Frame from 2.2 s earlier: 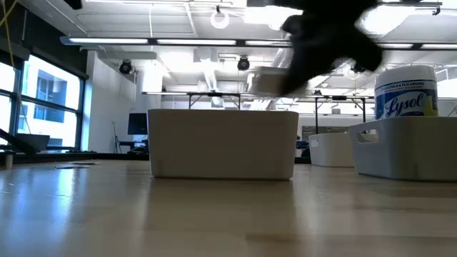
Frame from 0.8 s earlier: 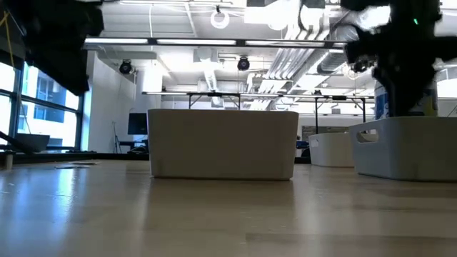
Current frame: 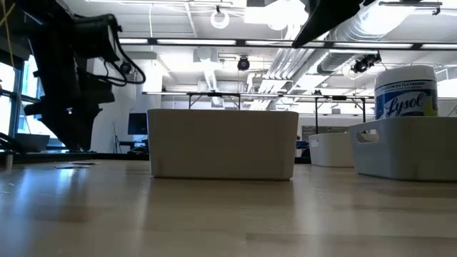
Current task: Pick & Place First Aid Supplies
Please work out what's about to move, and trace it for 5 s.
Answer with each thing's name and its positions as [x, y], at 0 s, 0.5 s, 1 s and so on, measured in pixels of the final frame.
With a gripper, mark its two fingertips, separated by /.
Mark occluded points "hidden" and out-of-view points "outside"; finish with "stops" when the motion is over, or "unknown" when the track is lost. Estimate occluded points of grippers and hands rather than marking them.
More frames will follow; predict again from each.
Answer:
small square white packet: [72, 168] [74, 168] [76, 168] [79, 168] [86, 166] [120, 134] [161, 94] [194, 61] [196, 59] [199, 66] [202, 69]
robot's left gripper: [79, 143]/[89, 143] [73, 158]/[84, 157] [94, 154]/[102, 152] [94, 158]/[97, 158] [92, 167]/[93, 168] [133, 128]/[133, 128] [189, 62]/[189, 61] [198, 55]/[198, 54] [199, 50]/[199, 50] [199, 48]/[200, 47] [186, 57]/[188, 54]
robot's right gripper: [297, 45]/[294, 47] [295, 50]/[292, 53] [293, 49]/[290, 52] [292, 48]/[290, 51] [289, 45]/[287, 49] [266, 30]/[266, 35] [226, 49]/[233, 59] [202, 62]/[208, 69] [202, 53]/[203, 55] [204, 63]/[204, 63] [210, 71]/[210, 71]

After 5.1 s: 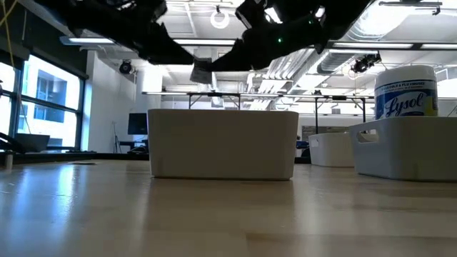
small square white packet: [202, 70] [200, 67] [199, 65] [200, 65] [200, 66] [198, 63] [199, 67] [197, 63] [197, 64] [233, 72] [292, 84]
robot's left gripper: [190, 60]/[191, 57] [195, 63]/[192, 60] [196, 62]/[195, 58] [195, 61]/[195, 60] [197, 57]/[194, 56] [195, 58]/[189, 57] [193, 60]/[190, 59] [193, 58]/[192, 57] [190, 61]/[190, 61] [183, 69]/[183, 69] [167, 80]/[167, 80]
robot's right gripper: [208, 68]/[208, 68] [204, 58]/[204, 58] [205, 61]/[205, 61] [206, 63]/[206, 63] [205, 61]/[205, 61] [205, 59]/[205, 59] [207, 64]/[207, 64] [205, 60]/[205, 60] [207, 64]/[207, 64] [212, 68]/[212, 68] [294, 80]/[294, 80]

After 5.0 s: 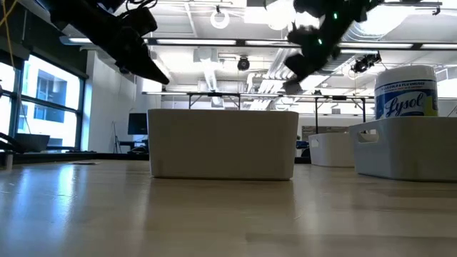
narrow wrapped bandage: [84, 163] [84, 163] [84, 163] [84, 163] [84, 163] [84, 163] [84, 163] [78, 163] [71, 163] stops
robot's left gripper: [167, 80]/[167, 80] [172, 75]/[172, 74] [162, 86]/[161, 85] [151, 97]/[151, 96] [109, 121]/[110, 121] [107, 140]/[116, 143] [102, 152]/[112, 155] [88, 152]/[99, 157] [81, 151]/[93, 156] [72, 159]/[84, 164] [80, 162]/[81, 162]
robot's right gripper: [294, 80]/[294, 80] [336, 116]/[336, 116] [340, 141]/[340, 141] [341, 136]/[349, 133] [281, 100]/[287, 102] [257, 79]/[262, 82] [257, 78]/[261, 81] [258, 79]/[262, 82] [261, 83]/[265, 86] stops

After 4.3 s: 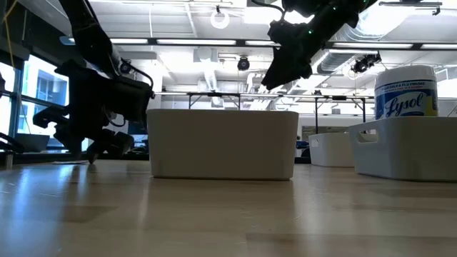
narrow wrapped bandage: [71, 163] [72, 162] [75, 162] [80, 162] [85, 163] [89, 163] [89, 163] [87, 163] [84, 163] stops
robot's left gripper: [78, 153]/[90, 158] [77, 160]/[82, 163] [79, 161]/[79, 161] [109, 152]/[109, 152] [115, 144]/[116, 145] [101, 153]/[108, 159] [93, 162]/[97, 165] [94, 159]/[98, 161] [87, 157]/[91, 160] [87, 153]/[91, 155] [89, 154]/[93, 156]

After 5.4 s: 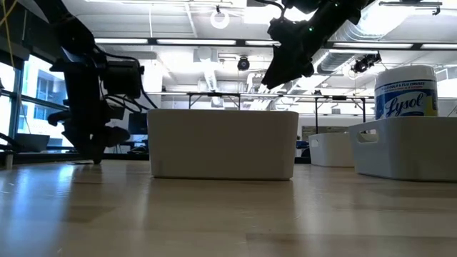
narrow wrapped bandage: [84, 163] [84, 163] [82, 162] [84, 160] [114, 142] [184, 98] [211, 105] hidden hidden hidden hidden
robot's left gripper: [91, 154]/[99, 158] [88, 156]/[96, 160] [85, 160]/[88, 162] [85, 162]/[86, 162] [117, 137]/[117, 137] [186, 84]/[186, 84] [213, 113]/[213, 113] [215, 97]/[215, 96] [79, 82]/[72, 78] outside [18, 164]/[8, 168]
robot's right gripper: [263, 84]/[267, 87] [263, 84]/[267, 88] [263, 84]/[267, 88] [262, 83]/[267, 87] [263, 84]/[267, 87] [258, 78]/[261, 80] [258, 78]/[262, 80] [264, 83]/[267, 86] [261, 79]/[264, 81] [248, 52]/[251, 59] [249, 29]/[252, 37]

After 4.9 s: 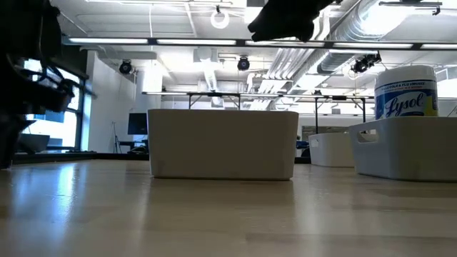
flat glossy sachet: [2, 170] [43, 170] [51, 170] [50, 168] [54, 168] [70, 156] [120, 104] [179, 76] hidden hidden hidden
robot's left gripper: [7, 161]/outside [86, 145]/[85, 149] [71, 141]/[66, 142] [73, 155]/[67, 158] [66, 171]/[60, 174] [64, 175]/[63, 175] [132, 79]/[132, 79] [194, 81]/[194, 81] [218, 119]/[218, 119] [216, 120]/[217, 120] [229, 101]/[229, 99]
robot's right gripper: [249, 31]/[252, 39] [249, 27]/[252, 36] [252, 21]/[255, 31] [256, 13]/[259, 24] [256, 16]/[259, 25] [256, 16]/[259, 25] [256, 16]/[259, 25] [259, 17]/[261, 26] [266, 27]/[268, 35] stops

